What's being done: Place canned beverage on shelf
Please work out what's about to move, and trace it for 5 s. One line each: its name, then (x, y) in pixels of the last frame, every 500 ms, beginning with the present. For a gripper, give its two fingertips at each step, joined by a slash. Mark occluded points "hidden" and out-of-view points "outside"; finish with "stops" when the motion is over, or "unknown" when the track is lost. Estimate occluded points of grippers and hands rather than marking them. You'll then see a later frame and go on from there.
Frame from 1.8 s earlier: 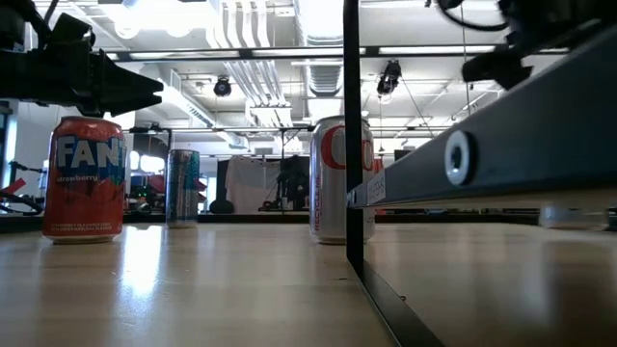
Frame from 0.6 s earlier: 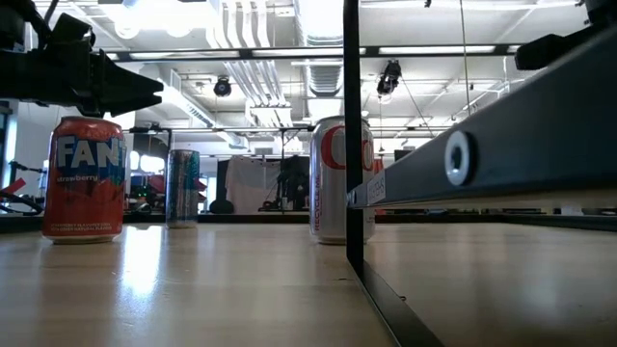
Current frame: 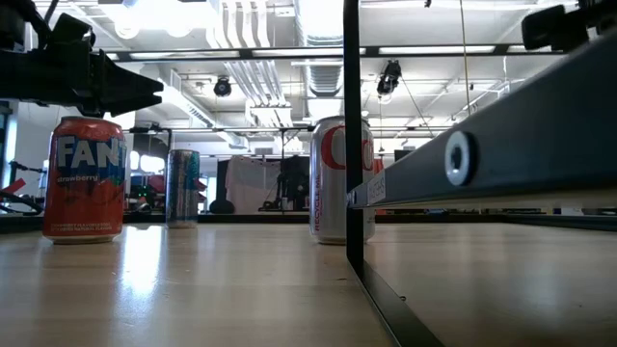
robot's right gripper: (611, 108)/outside outside outside outside outside outside outside outside outside outside outside

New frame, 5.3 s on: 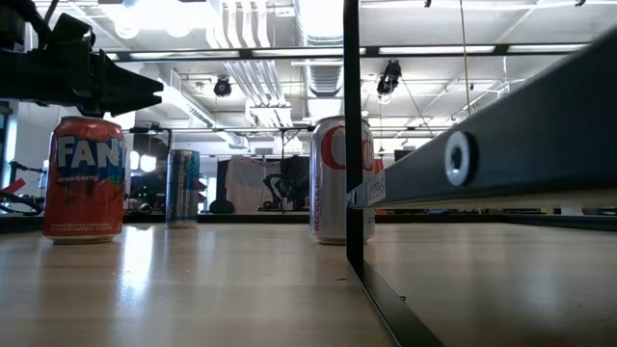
robot's right gripper: outside outside outside outside outside outside outside outside outside (430, 46)/(473, 76) (329, 96)/(368, 121)

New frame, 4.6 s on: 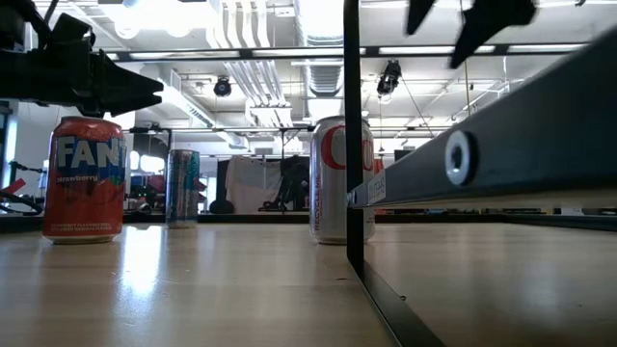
silver Diet Coke can: (342, 180) (342, 180) (342, 180) (342, 180) (342, 180) (379, 152) (444, 104) hidden hidden hidden hidden
robot's right gripper: (403, 53)/(444, 84) (324, 99)/(362, 124) (313, 101)/(349, 127) (313, 133)/(349, 151) (315, 160)/(352, 173) (334, 163)/(370, 172) (420, 93)/(459, 103) (597, 51)/outside outside outside outside

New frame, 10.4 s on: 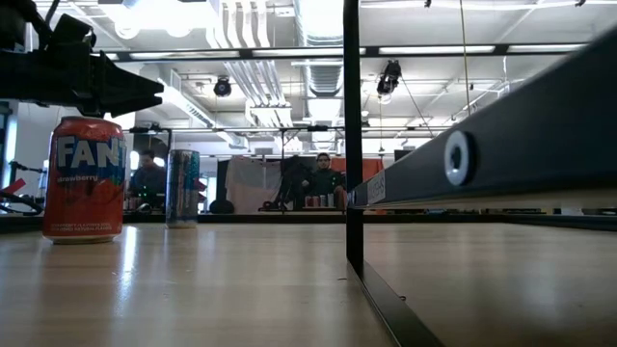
robot's right gripper: outside outside outside outside outside outside (612, 12)/outside outside outside/(456, 8) (426, 34)/(438, 63) (449, 89)/(446, 115)

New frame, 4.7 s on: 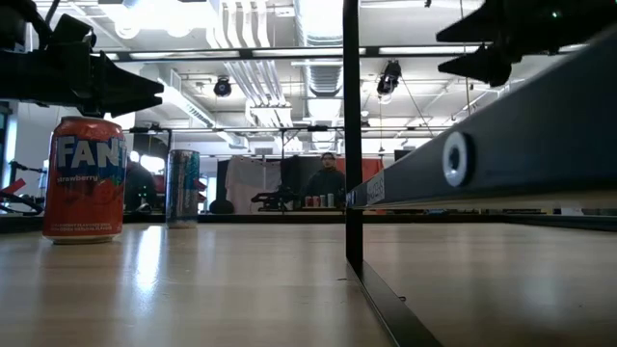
robot's left gripper: (161, 101)/(163, 92) (161, 101)/(163, 92) (161, 101)/(163, 92) (161, 99)/(163, 94) (163, 88)/(162, 103) (144, 100)/(161, 75) (172, 95)/(200, 62) (166, 125)/(214, 120) (166, 134)/(211, 144) (167, 148)/(202, 156) (168, 174)/(201, 178)
robot's right gripper: (438, 49)/(439, 76) (452, 110)/(452, 141) (454, 123)/(459, 162) stops

